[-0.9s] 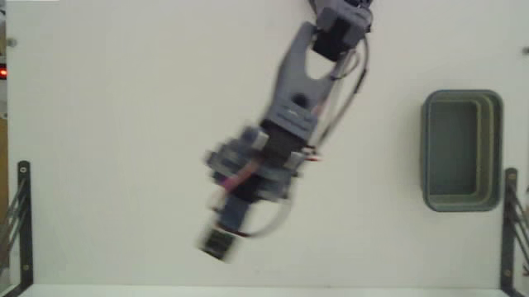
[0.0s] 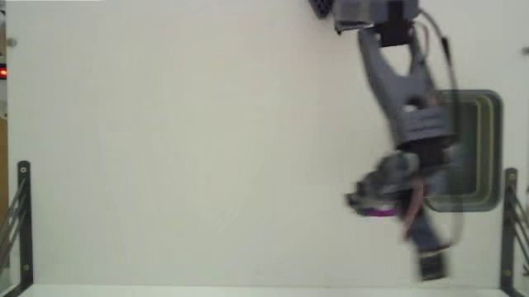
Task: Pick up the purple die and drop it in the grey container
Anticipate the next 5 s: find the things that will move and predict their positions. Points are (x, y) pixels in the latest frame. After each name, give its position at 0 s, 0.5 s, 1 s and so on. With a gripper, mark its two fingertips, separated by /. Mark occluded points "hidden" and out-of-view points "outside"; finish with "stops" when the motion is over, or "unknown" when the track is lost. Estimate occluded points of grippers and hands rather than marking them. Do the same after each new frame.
purple die: (387, 202) (417, 189) (447, 177) (471, 167) (461, 161) (459, 157) (462, 158) stops
gripper: (389, 207)/(383, 174) (451, 182)/(435, 152) (481, 163)/(460, 135) (483, 162)/(461, 135) (486, 160)/(438, 97) (487, 160)/(438, 97) (487, 160)/(438, 97) (485, 159)/(437, 96) (472, 158)/(427, 93) (440, 157)/(406, 87) (405, 148)/(384, 77)

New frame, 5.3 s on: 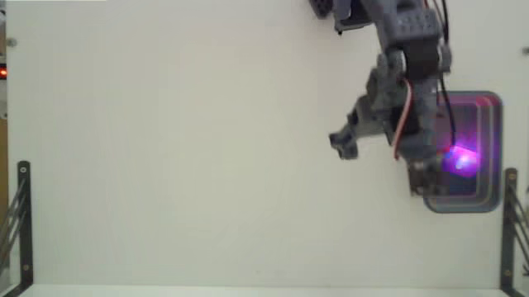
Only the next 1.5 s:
gripper: (389, 140)/(374, 69) (366, 128)/(361, 58) (359, 121)/(357, 53) (359, 121)/(357, 53)

